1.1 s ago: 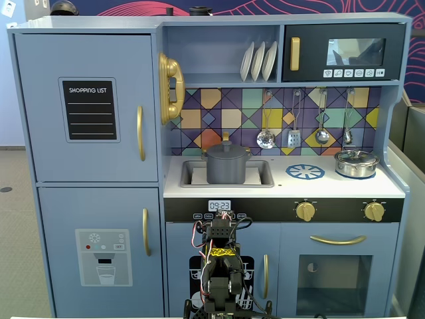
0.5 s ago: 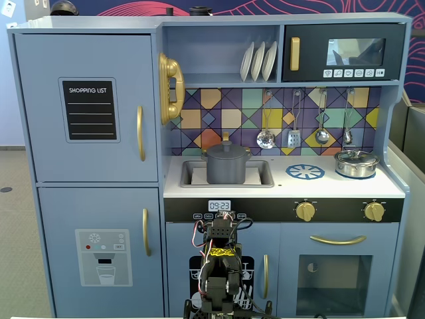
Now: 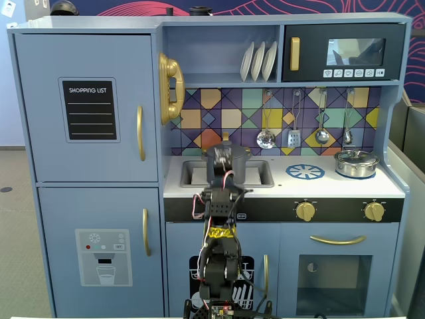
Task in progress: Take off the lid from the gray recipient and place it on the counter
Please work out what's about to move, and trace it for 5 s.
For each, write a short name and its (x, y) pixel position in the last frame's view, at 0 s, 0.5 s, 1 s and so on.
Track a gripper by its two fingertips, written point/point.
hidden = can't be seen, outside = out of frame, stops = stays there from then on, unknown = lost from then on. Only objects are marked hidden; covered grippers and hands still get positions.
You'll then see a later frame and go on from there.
gray pot lid: (226, 150) (226, 150) (226, 150) (226, 150) (226, 150) (228, 145) (233, 142) (278, 146) (298, 163) (298, 178) (297, 179)
black robot gripper: (222, 169)/(226, 169) (220, 152)/(225, 152) (224, 148)/(232, 148) (223, 145)/(235, 146) (224, 144)/(230, 144) (224, 139)/(230, 139) (230, 136)/(236, 136) (273, 140)/(280, 141) (294, 156)/(300, 158) (295, 171)/(301, 173) (294, 172)/(299, 174)

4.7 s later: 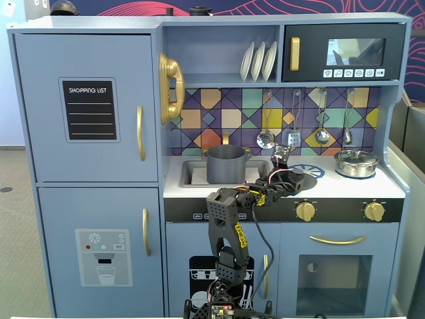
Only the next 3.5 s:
black robot gripper: (294, 172)/(300, 174) (293, 172)/(299, 174) (293, 172)/(303, 175) (289, 170)/(304, 172) (263, 162)/(278, 164) (235, 195)/(244, 198) (222, 226)/(226, 226) (222, 226)/(226, 226)

